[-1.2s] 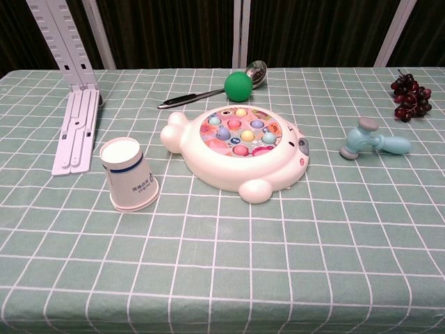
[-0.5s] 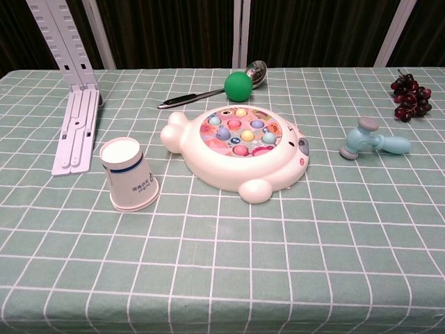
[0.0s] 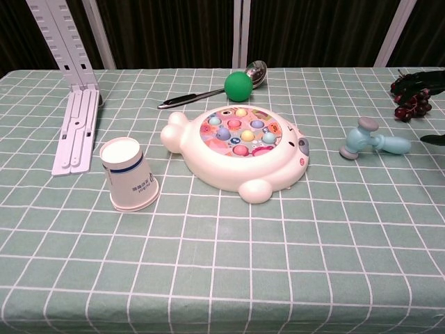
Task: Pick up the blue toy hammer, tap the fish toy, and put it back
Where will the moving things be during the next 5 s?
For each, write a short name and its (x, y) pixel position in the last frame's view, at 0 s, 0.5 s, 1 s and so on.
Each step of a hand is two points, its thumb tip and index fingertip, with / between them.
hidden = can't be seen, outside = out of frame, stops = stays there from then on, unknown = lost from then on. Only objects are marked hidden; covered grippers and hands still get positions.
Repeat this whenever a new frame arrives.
blue toy hammer: (373, 141) (373, 141) (373, 141) (373, 141) (379, 136) (374, 118) (323, 108) (295, 102) (283, 98) (266, 99) (273, 81)
black five-fingered robot hand: (421, 139)/(391, 90) (385, 148)/(367, 124) (373, 147)/(363, 124) (369, 146)/(363, 127) (372, 141)/(366, 121) (366, 124)/(357, 101) (315, 114)/(301, 88) (286, 108)/(273, 82) (274, 105)/(262, 79) (257, 105)/(245, 82) (262, 87)/(254, 65)

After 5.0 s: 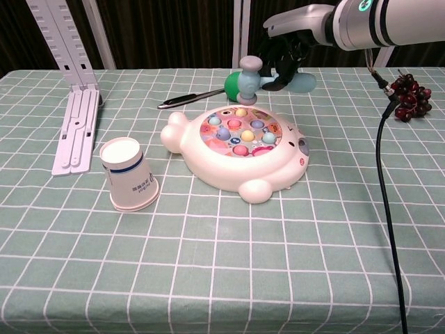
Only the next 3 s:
blue toy hammer: (273, 81) (261, 102) (291, 87) (350, 118) (353, 138) stops
black five-fingered robot hand: (262, 87)/(254, 65) (252, 108)/(241, 86) (280, 92)/(273, 70) (341, 123)/(331, 101) (349, 141)/(334, 124) (362, 139)/(338, 120) (377, 128)/(348, 107)

